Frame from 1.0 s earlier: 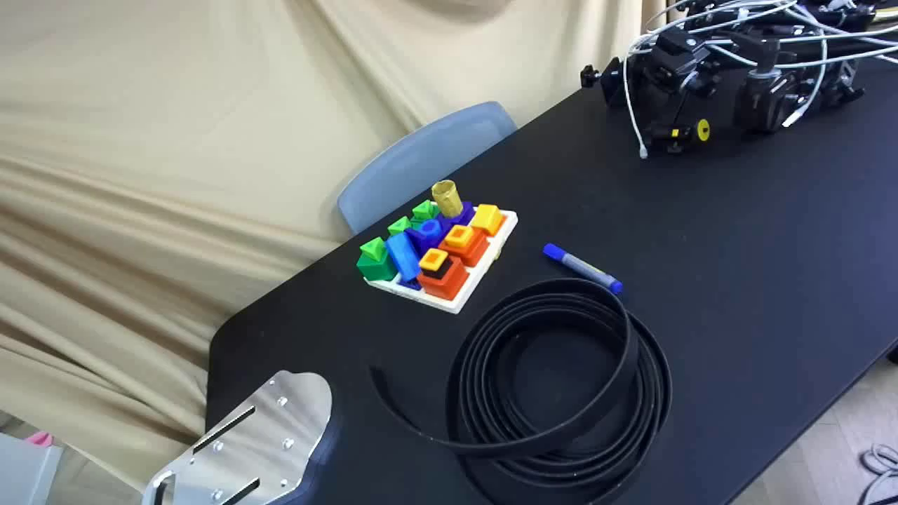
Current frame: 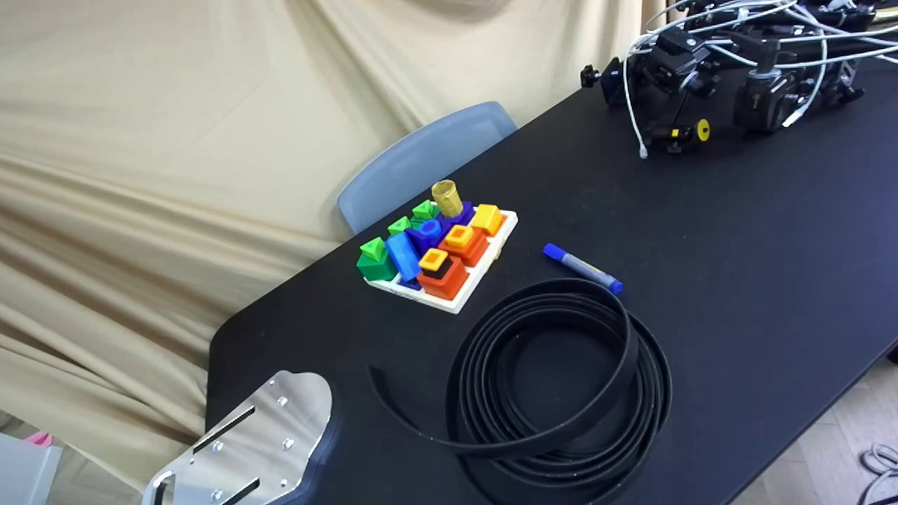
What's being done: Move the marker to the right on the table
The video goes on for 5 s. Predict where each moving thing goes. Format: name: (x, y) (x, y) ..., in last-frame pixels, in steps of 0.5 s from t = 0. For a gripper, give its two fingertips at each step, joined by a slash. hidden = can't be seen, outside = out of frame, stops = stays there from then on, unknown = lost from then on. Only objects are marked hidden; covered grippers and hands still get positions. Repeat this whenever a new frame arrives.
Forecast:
blue marker: (582, 268) (582, 268) (582, 268) (582, 268) (582, 268) (582, 268) (582, 268) (582, 268) (581, 268) (586, 255) (606, 210)
black robot gripper: outside outside (617, 151)/(677, 110) (580, 195)/(634, 147) (562, 204)/(610, 157) (551, 249)/(591, 206) (543, 272)/(579, 229) (546, 273)/(577, 236) (551, 269)/(568, 249) (561, 252)/(570, 239) (580, 209)/(589, 196)

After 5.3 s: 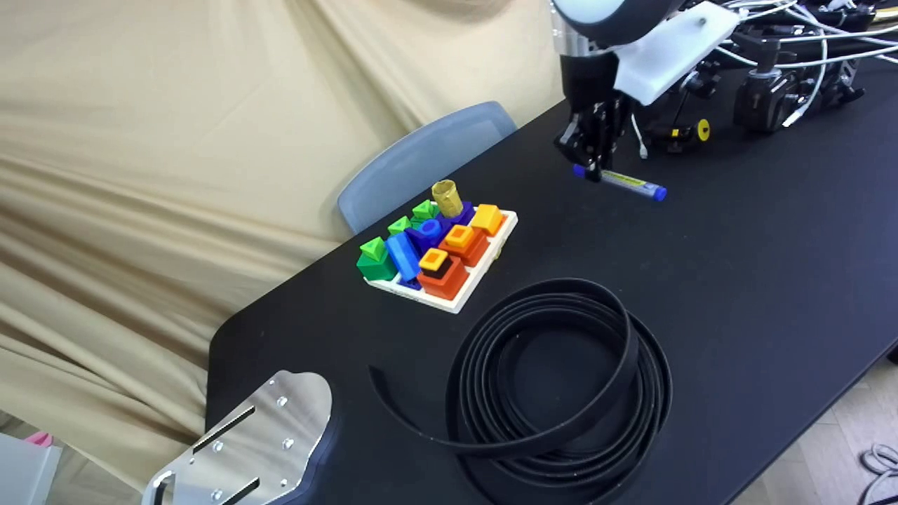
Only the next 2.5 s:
blue marker: (619, 181) (664, 175) (690, 177) (686, 192) stops
black robot gripper: (593, 180)/(602, 167) (636, 174)/(645, 163) (662, 177)/(671, 165) (657, 191)/(666, 179) (639, 191)/(669, 169) (626, 187)/(678, 153)

